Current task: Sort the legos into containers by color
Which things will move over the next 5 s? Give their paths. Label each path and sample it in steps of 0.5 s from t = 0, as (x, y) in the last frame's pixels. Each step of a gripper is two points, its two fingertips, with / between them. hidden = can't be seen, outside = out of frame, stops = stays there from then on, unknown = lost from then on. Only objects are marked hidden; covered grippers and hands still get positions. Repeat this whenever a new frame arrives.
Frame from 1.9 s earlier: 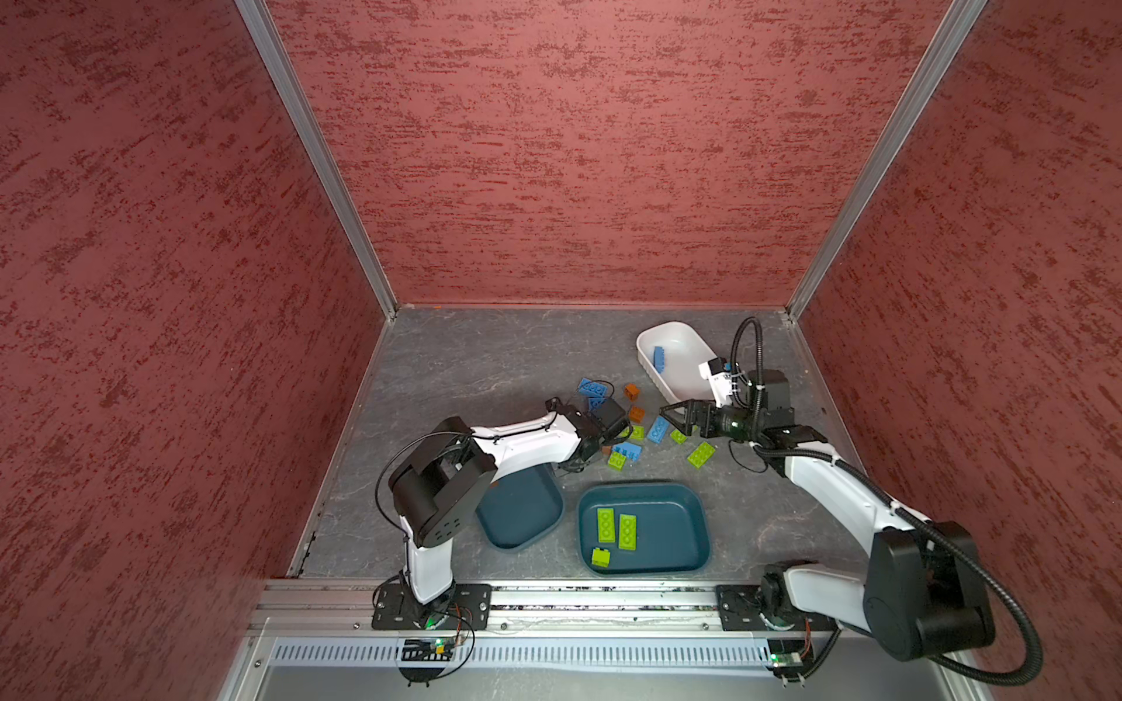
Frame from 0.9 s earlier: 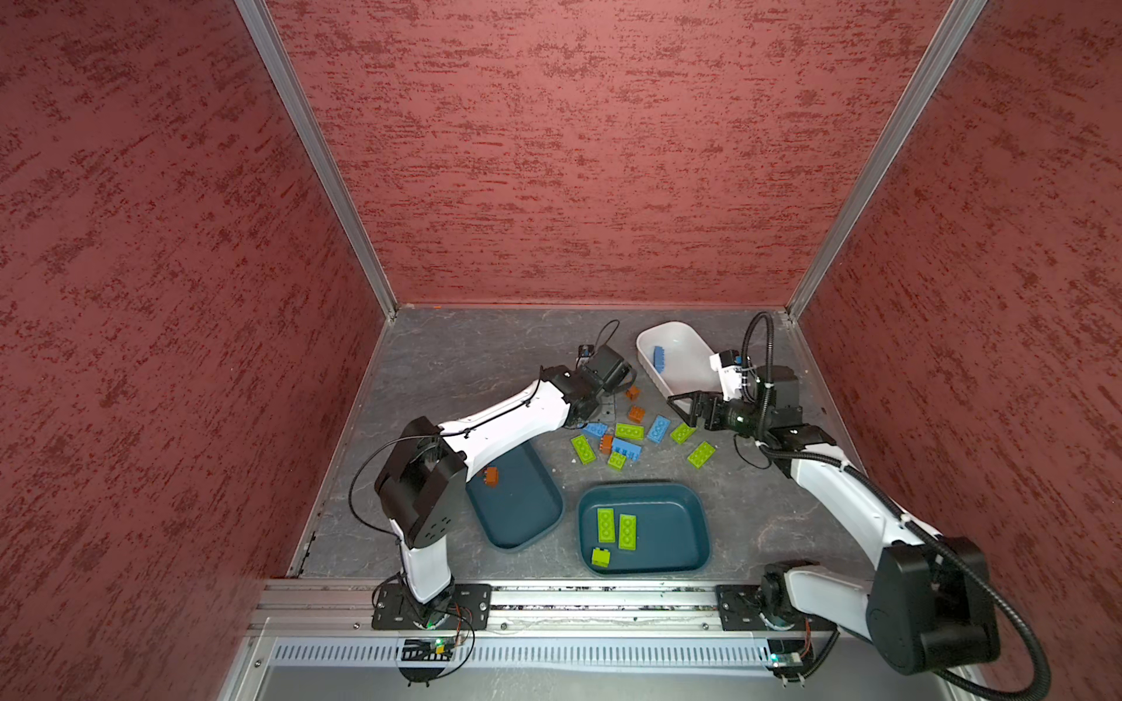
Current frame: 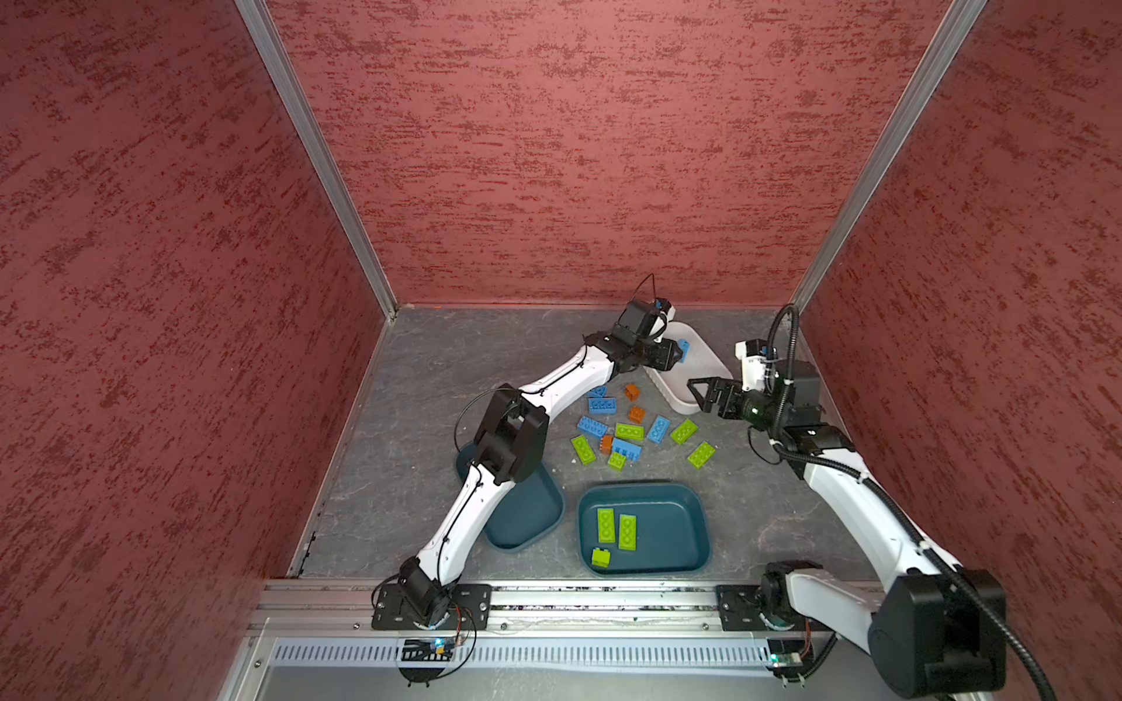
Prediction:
blue lego brick: (593, 387) (593, 387) (593, 387) (593, 387) (593, 387) hidden hidden hidden hidden (608, 366) hidden
robot's left gripper: (666, 350)/(681, 354) (649, 351)/(675, 360) (603, 355)/(636, 351) (585, 383)/(610, 369) (582, 390)/(603, 374) (582, 394)/(599, 381) (581, 392)/(595, 383) (575, 397)/(589, 388) (578, 391)/(589, 386) (616, 353)/(630, 352) (660, 351)/(671, 353)

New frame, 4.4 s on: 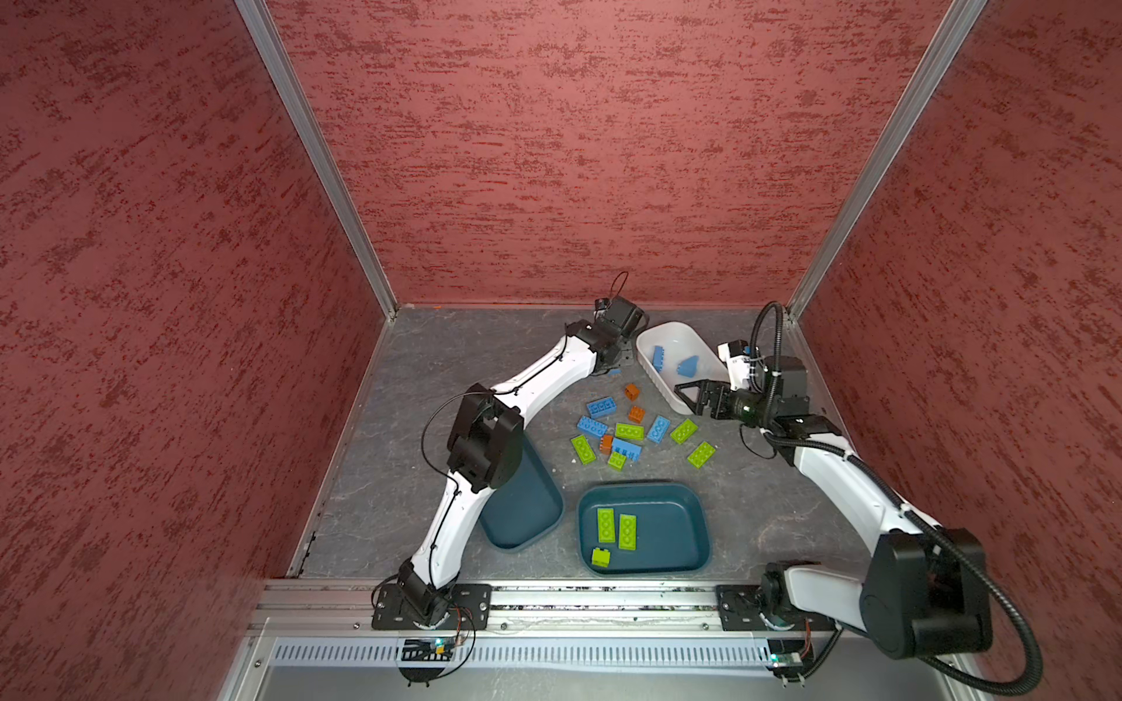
blue lego brick: (608, 366) hidden (675, 374) stops
blue lego brick: (601, 408) (601, 408) (601, 408) (601, 408) (601, 408) hidden hidden hidden hidden (674, 364) (682, 361)
robot's left gripper: (605, 356)/(619, 354) (654, 352)/(666, 354) (667, 349)/(686, 354) (641, 356)/(668, 370) (604, 377)/(625, 400) (599, 392)/(615, 413) (599, 402)/(607, 414) (609, 397)/(617, 406) (649, 350)/(658, 357) (663, 348)/(676, 357) (643, 359)/(662, 374)

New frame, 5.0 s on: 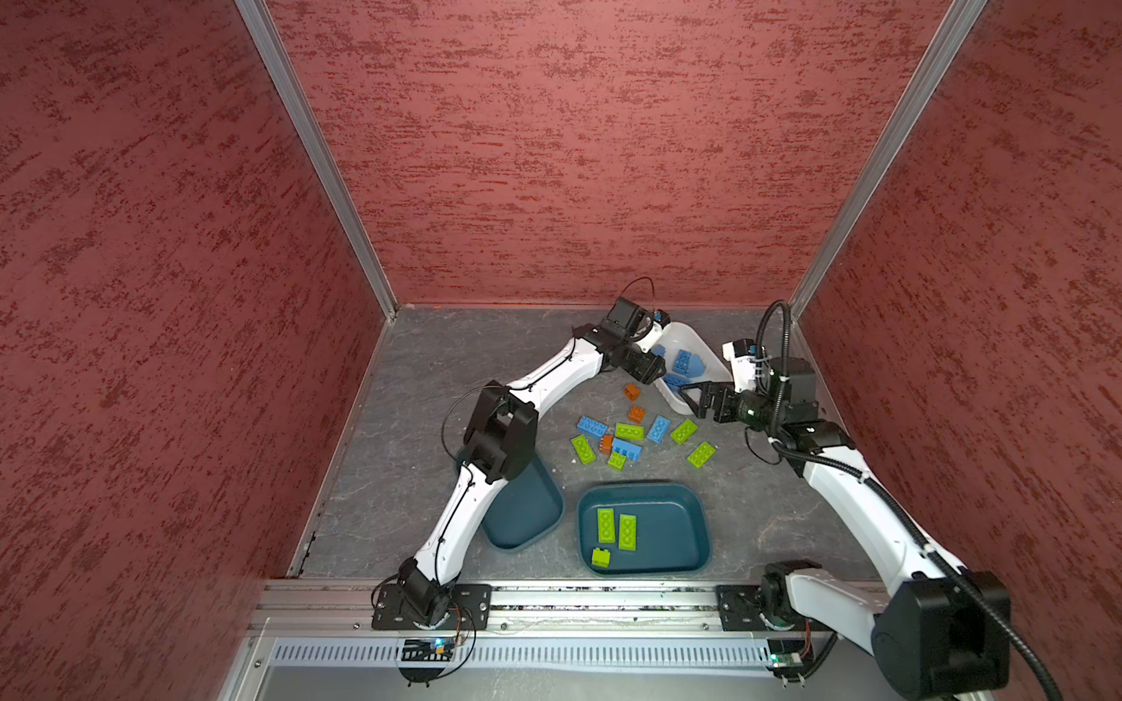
blue lego brick: (593, 428) (593, 428) (593, 428) (593, 428) hidden hidden hidden (675, 365) (666, 361) stops
robot's left gripper: (646, 358)/(665, 372) (604, 393)/(619, 414) (590, 412)/(597, 435) (591, 413)/(596, 434) (593, 418)/(595, 430) (603, 399)/(608, 410) (646, 346)/(654, 355) (672, 344)/(682, 352) (650, 346)/(673, 360) (598, 389)/(629, 392) (573, 431)/(601, 422)

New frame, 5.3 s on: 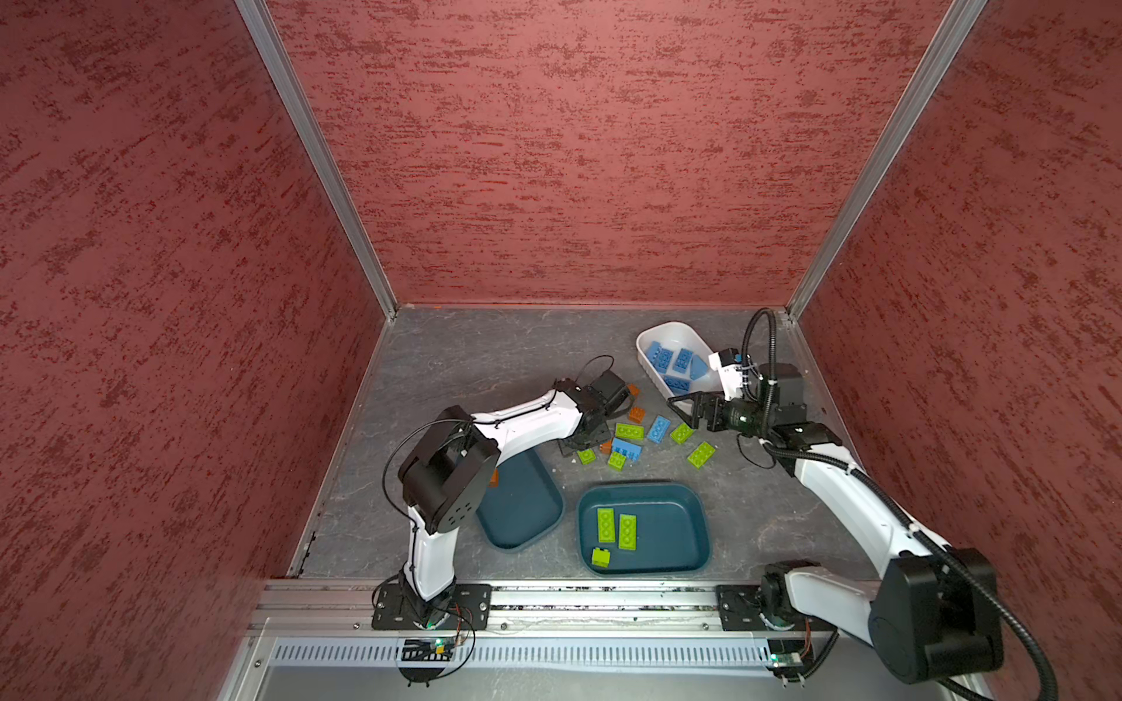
long green lego brick: (584, 449) (584, 449) (582, 452) (607, 482) (636, 516) (649, 530) stops
robot's left gripper: (569, 445)/(594, 435) (571, 454)/(591, 446) (572, 454)/(584, 450) (589, 444)/(603, 444) (636, 508)/(651, 511) (619, 499)/(654, 503) (573, 447)/(616, 447) (532, 431)/(566, 420) (506, 424)/(537, 408) (502, 430)/(531, 414) (501, 433)/(530, 416)
robot's right gripper: (668, 402)/(693, 400) (668, 403)/(693, 400) (668, 403)/(694, 401) (668, 403)/(695, 401) (670, 401)/(698, 401) (669, 402)/(696, 402) (650, 404)/(675, 405) (604, 420)/(631, 424) (593, 428)/(616, 432) (595, 432)/(615, 434) (586, 435)/(604, 436)

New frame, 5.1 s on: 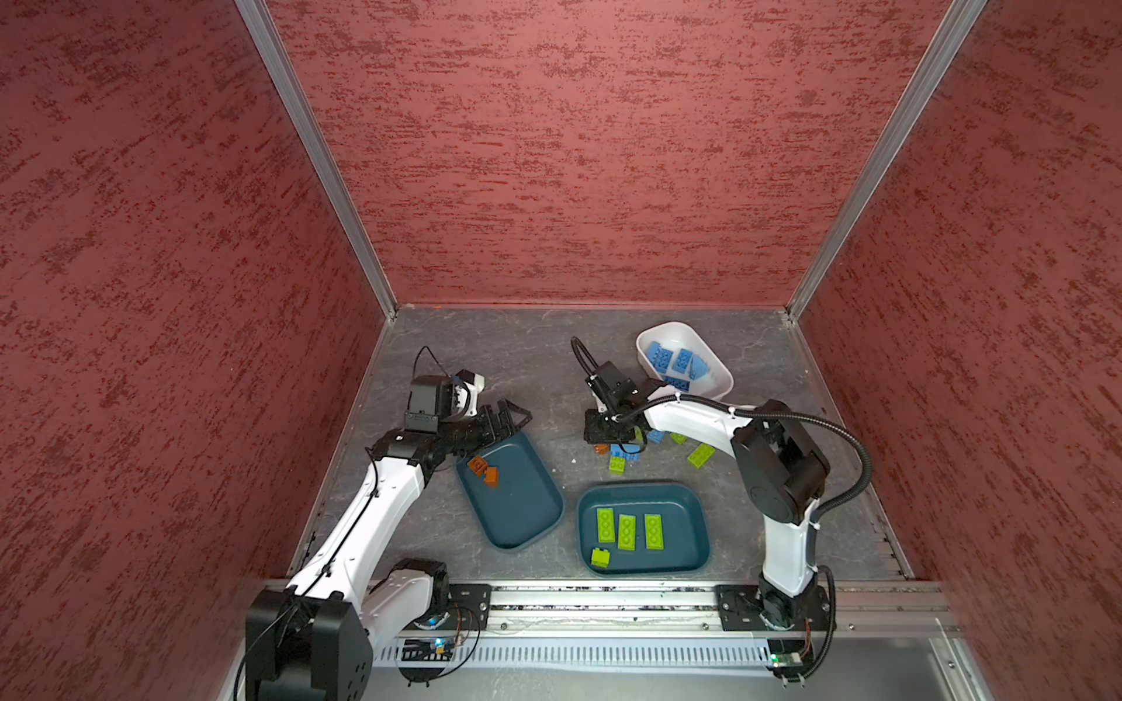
orange lego brick: (601, 445) hidden hidden (512, 452) (508, 454) stops
blue lego brick: (624, 452) (629, 452) (631, 452) hidden hidden hidden (631, 452) (630, 451) (624, 449) (628, 424) (640, 391)
robot's left gripper: (501, 433)/(530, 417) (501, 436)/(530, 420) (476, 437)/(505, 416) (455, 439)/(481, 412) (458, 441)/(483, 414) (460, 441)/(484, 414) (461, 443)/(485, 416) (463, 445)/(488, 418) (463, 447)/(489, 420) (465, 449)/(491, 422) (490, 428)/(516, 407)
robot's right gripper: (586, 437)/(603, 437) (596, 447)/(606, 445) (558, 434)/(567, 432) (503, 453)/(510, 449) (502, 444)/(525, 432) (599, 407)/(626, 400) (626, 447)/(646, 430) (637, 461)/(647, 442) (632, 461)/(637, 451) (621, 450)/(625, 442) (668, 389)/(676, 384)

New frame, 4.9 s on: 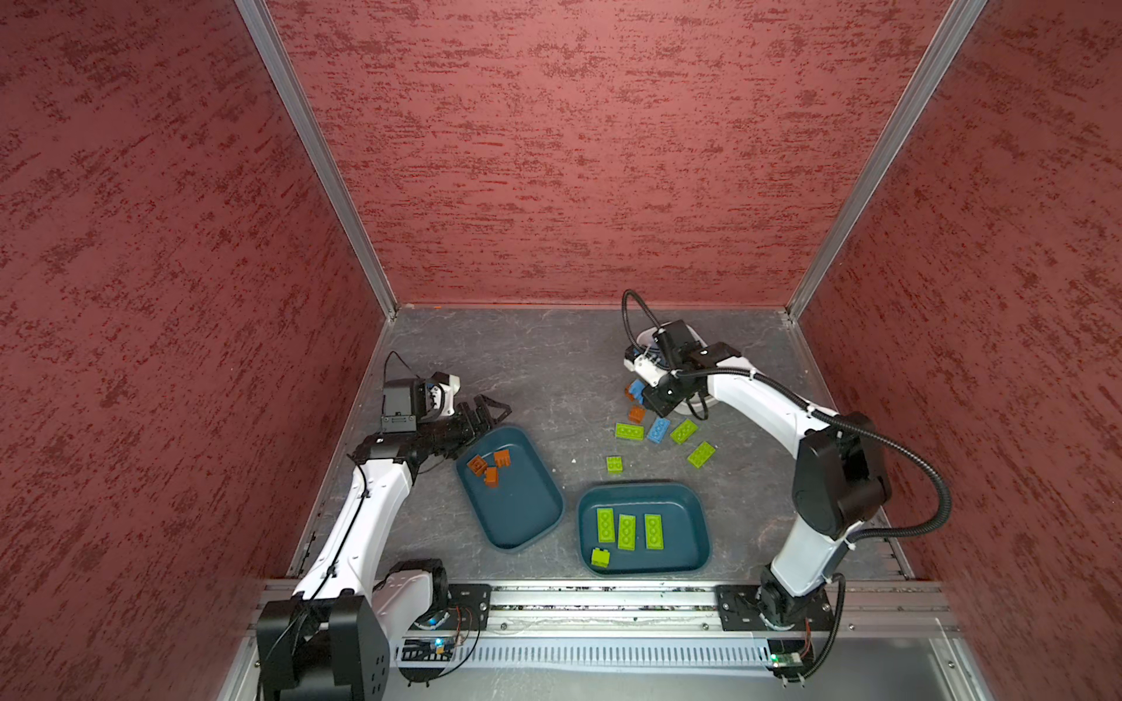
blue lego brick: (640, 391) hidden hidden hidden (703, 387) (703, 387) (703, 387) (703, 387) (703, 387) hidden hidden
small green lego brick: (614, 464) (614, 464) (614, 464) (614, 464) (614, 464) hidden hidden hidden (680, 526) stops
robot's left gripper: (484, 432)/(510, 410) (495, 427)/(520, 406) (493, 429)/(519, 408) (489, 430)/(516, 409) (488, 431)/(514, 410) (486, 430)/(513, 410) (493, 428)/(519, 409) (504, 427)/(530, 408) (504, 420)/(529, 403) (497, 419)/(523, 400) (489, 420)/(516, 401)
robot's right gripper: (647, 405)/(654, 399) (692, 380)/(701, 376) (663, 388)/(683, 377) (611, 434)/(636, 425) (605, 458)/(630, 455) (609, 467)/(623, 464) (613, 445)/(626, 442) (657, 494)/(671, 493) (645, 492)/(674, 488) (617, 443)/(637, 427) (610, 431)/(624, 414)

